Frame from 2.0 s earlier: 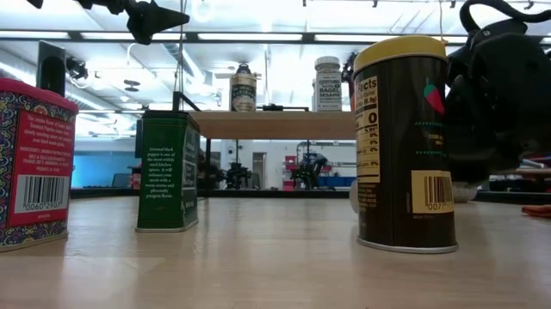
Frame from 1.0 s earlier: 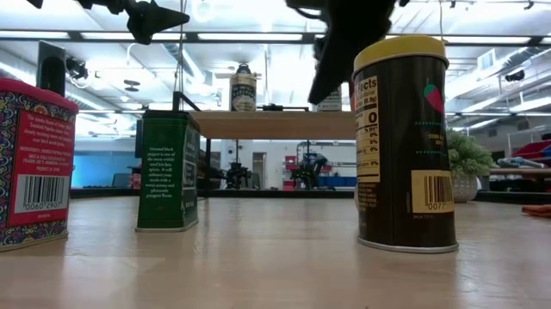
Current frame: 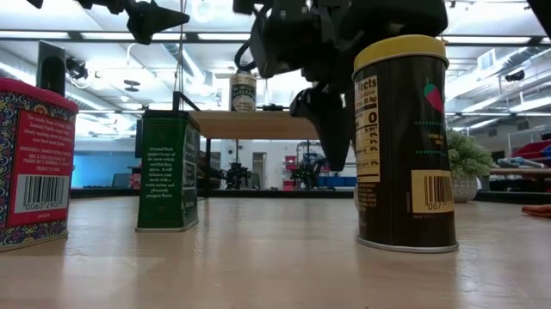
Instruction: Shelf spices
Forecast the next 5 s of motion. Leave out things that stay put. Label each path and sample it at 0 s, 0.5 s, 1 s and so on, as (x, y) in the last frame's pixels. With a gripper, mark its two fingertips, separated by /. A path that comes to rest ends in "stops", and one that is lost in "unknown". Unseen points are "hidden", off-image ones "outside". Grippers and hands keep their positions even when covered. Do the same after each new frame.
small clear spice jar: (382, 197) (384, 197) hidden hidden (368, 198) (376, 197) (383, 197) hidden hidden hidden (379, 197)
robot's right gripper: (362, 163)/(338, 174) (374, 194)/(351, 201) (368, 196)/(363, 198) (313, 142)/(313, 143) (336, 121)/(336, 121) (423, 100)/(423, 100) (467, 37)/(467, 37) outside outside/(420, 2) outside/(357, 22) outside

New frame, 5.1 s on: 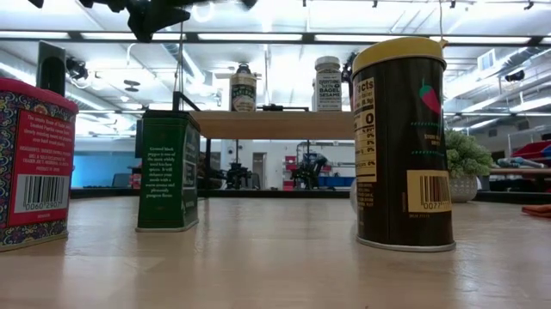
robot's left gripper: (190, 14)/outside (191, 13)/outside (191, 11)/outside (191, 11)/outside (192, 3)/outside outside outside outside (209, 13)/outside (172, 44)/outside (97, 56)/outside
robot's right gripper: outside/(151, 4) outside/(54, 108) (5, 110)/(77, 133) outside/(82, 44) outside outside (449, 51)/(442, 75) (403, 84)/(397, 99) (406, 99)/(400, 113) (407, 98)/(401, 112) (412, 96)/(405, 111)

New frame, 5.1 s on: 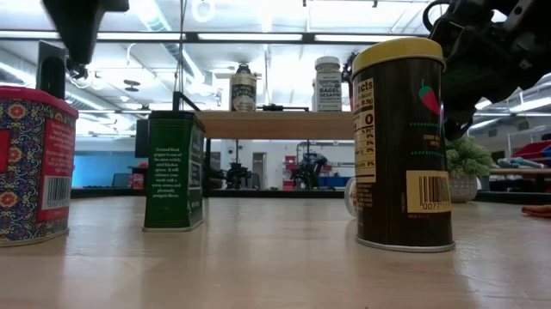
pink patterned paprika tin: (23, 166) (23, 166) (22, 165) (19, 164) (16, 163) (139, 72) (237, 34) (268, 79) (281, 94) (280, 97) (281, 99)
robot's left gripper: (83, 66)/outside (65, 113)/outside (66, 148)/outside (65, 148)/outside (38, 147)/outside (164, 23)/outside (249, 27)/(245, 16) (273, 80)/(271, 77) (291, 88)/(290, 85) (286, 91)/(285, 89) (288, 85)/(287, 84)
robot's right gripper: (412, 96)/(405, 111) (420, 92)/(413, 108) (419, 89)/(411, 105) (418, 86)/(411, 103) (418, 86)/(411, 103) (418, 86)/(411, 103) (418, 86)/(411, 103) (419, 88)/(411, 105) (420, 90)/(412, 107) (430, 84)/(421, 102) (430, 84)/(421, 101)

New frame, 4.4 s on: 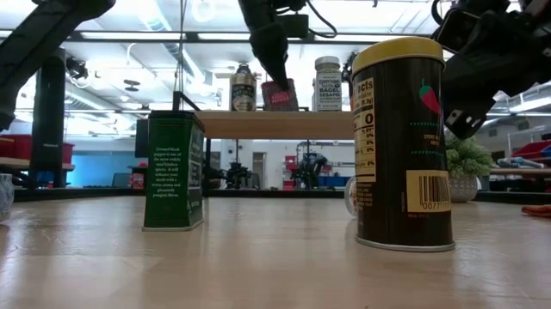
robot's left gripper: (286, 91)/(286, 89) (287, 89)/(286, 88) (275, 74)/(276, 70) (254, 25)/(263, 10) (214, 7)/outside (152, 53)/(193, 43) (173, 86)/(230, 72) (173, 123)/(240, 106) (168, 122)/(235, 106) (168, 120)/(234, 105) (164, 86)/(226, 73)
robot's right gripper: (430, 84)/(421, 102) (430, 84)/(421, 101) (430, 84)/(421, 101) (436, 84)/(426, 102) (446, 84)/(435, 102) (468, 80)/(454, 101) (549, 51)/(522, 82) stops

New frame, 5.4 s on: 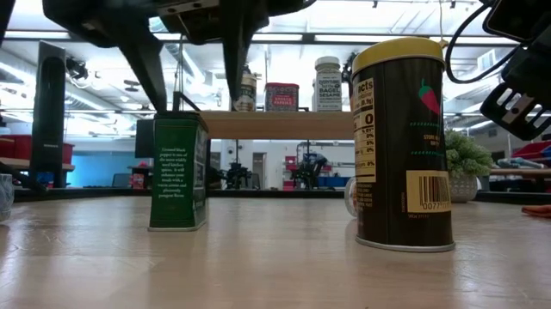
green black pepper tin: (180, 171) (180, 171) (178, 171) (181, 165) (225, 92) (255, 78) (280, 82) (285, 84) (277, 91) stops
robot's left gripper: (165, 113)/(233, 100) (147, 141)/(216, 136) (156, 149)/(210, 147) (171, 148)/(194, 146) (221, 76)/(226, 68) (265, 61)/(267, 55) (276, 76)/(277, 71) (287, 77)/(287, 71) (277, 85)/(277, 79) (280, 84)/(280, 77) (280, 85)/(280, 76)
robot's right gripper: (547, 49)/(520, 80) (546, 48)/(519, 79) (544, 47)/(518, 78) (544, 47)/(517, 78) outside/(526, 74) outside/(528, 74) outside/(528, 74) outside/(537, 72) stops

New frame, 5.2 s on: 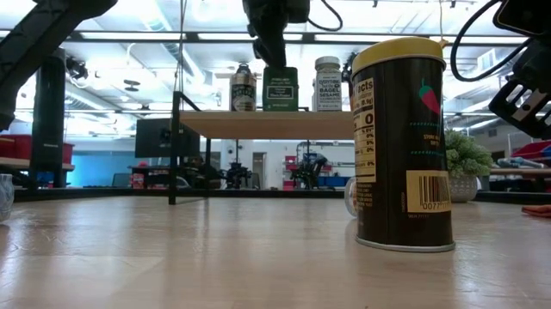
brown canister with yellow lid: (402, 145) (402, 145) (402, 145) (402, 145) (402, 145) (402, 145) (402, 145) (402, 145) (400, 155) (393, 179) (388, 199)
robot's left gripper: (283, 78)/(283, 68) (262, 69)/(266, 57) outside outside outside (216, 36)/(200, 6) (206, 52)/(188, 25) (180, 60)/(155, 31) (179, 57)/(153, 27) (174, 53)/(143, 21) (174, 49)/(144, 12)
robot's right gripper: outside/(538, 72) outside/(538, 72) outside/(535, 64) outside/(534, 62) (546, 24)/(518, 58) (462, 54)/(454, 68) (397, 7)/(397, 7) outside outside/(409, 61) (430, 60)/(375, 95) (435, 85)/(406, 101)

